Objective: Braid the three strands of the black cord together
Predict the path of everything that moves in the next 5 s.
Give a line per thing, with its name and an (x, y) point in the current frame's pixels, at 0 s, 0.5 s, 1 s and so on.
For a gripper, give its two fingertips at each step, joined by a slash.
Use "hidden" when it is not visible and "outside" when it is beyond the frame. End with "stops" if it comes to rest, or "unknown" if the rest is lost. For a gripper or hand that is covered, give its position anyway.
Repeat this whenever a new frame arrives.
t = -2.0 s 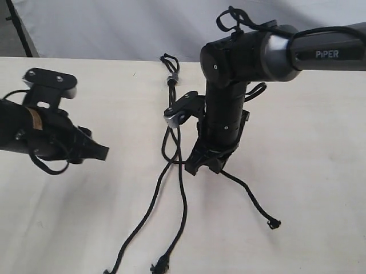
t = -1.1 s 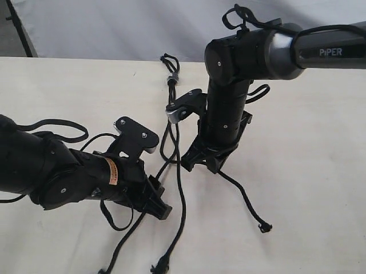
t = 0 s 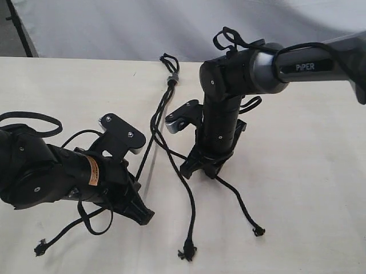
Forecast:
black three-strand cord: (164, 163) (164, 168) (162, 168) (162, 168) (162, 168) (158, 163) (153, 167) (168, 170) (166, 169) (160, 171) (159, 172)
robot's left gripper: (135, 192)/(136, 193) (125, 200)/(130, 205) (104, 196)/(131, 220) (175, 190)/(204, 216) (185, 212)/(200, 226) (140, 178)/(141, 179) (112, 193)/(114, 194) (154, 221)/(155, 222) (117, 187)/(118, 188) (106, 202)/(110, 206) (81, 145)/(111, 162)
robot's right gripper: (212, 178)/(212, 177) (197, 172)/(221, 151) (252, 79)/(287, 61) (302, 82)/(342, 72) (302, 78)/(342, 68) (302, 77)/(342, 68) (302, 77)/(342, 68) (302, 77)/(342, 68) (302, 77)/(342, 68) (302, 76)/(342, 68) (203, 132)/(238, 113)

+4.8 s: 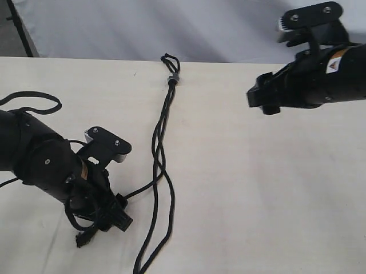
robot's left gripper: (93, 197)/(120, 218) (38, 121)/(73, 131) (38, 120)/(73, 130) (38, 120)/(73, 130) (38, 120)/(73, 130) (38, 120)/(73, 130) (38, 120)/(73, 130) (38, 120)/(73, 130) (38, 120)/(73, 130) (38, 120)/(73, 130) (92, 165)/(122, 184)
robot's right gripper: (248, 98)/(286, 87) (138, 210)/(167, 180) (138, 230)/(163, 206) (146, 208)/(147, 206) (166, 182)/(167, 180) (173, 196)/(174, 194) (160, 203)/(161, 201) (169, 205)/(170, 203) (172, 210)/(172, 209) (153, 213)/(167, 186) (211, 124)/(234, 105)

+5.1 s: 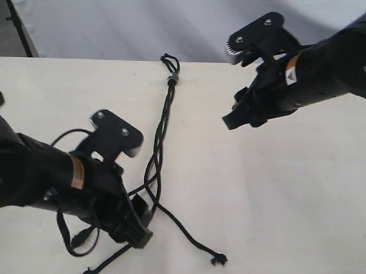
black three-strand cord: (157, 174) (157, 174) (157, 174) (158, 171) (160, 170) (162, 169) (164, 168) (164, 167) (159, 164) stops
robot's left gripper: (117, 192)/(145, 217) (132, 231)/(155, 258) (146, 240)/(147, 241) (140, 225)/(140, 226) (132, 214)/(132, 215) (137, 210)/(137, 211) (137, 206)/(137, 208) (140, 194)/(141, 196) (125, 182)/(125, 183) (126, 189)/(126, 190) (129, 196)/(129, 197)
robot's right gripper: (237, 113)/(262, 97) (248, 100)/(274, 86) (248, 100)/(274, 86) (248, 100)/(274, 86) (248, 100)/(274, 87) (247, 100)/(274, 87) (247, 100)/(274, 87) (246, 98)/(273, 85) stops

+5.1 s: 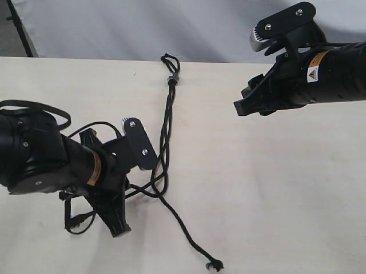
black three-strand cord: (158, 166) (160, 168) (162, 173) stops
robot's left gripper: (123, 185)/(123, 186) (123, 189)/(124, 190) (157, 247)/(157, 248) (129, 220)/(130, 221) (126, 217)/(130, 223) (120, 192)/(136, 220) (114, 131)/(116, 133) (3, 86)/(3, 87) outside outside outside
robot's right gripper: (246, 97)/(272, 84) (245, 97)/(272, 84) (245, 96)/(272, 84) (245, 96)/(272, 84) (245, 96)/(272, 84) (245, 96)/(272, 84) (245, 96)/(272, 84) (242, 90)/(269, 78) stops

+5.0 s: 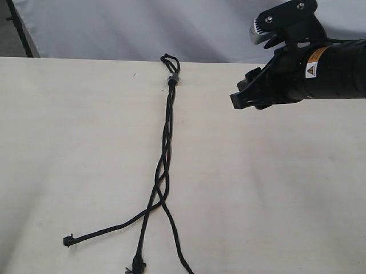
robot's right gripper: (242, 89)/(269, 77) (242, 89)/(269, 77) (242, 89)/(269, 77) (242, 89)/(269, 78) (249, 97)/(278, 87) (276, 161)/(306, 151) (305, 195)/(334, 183) outside outside outside outside

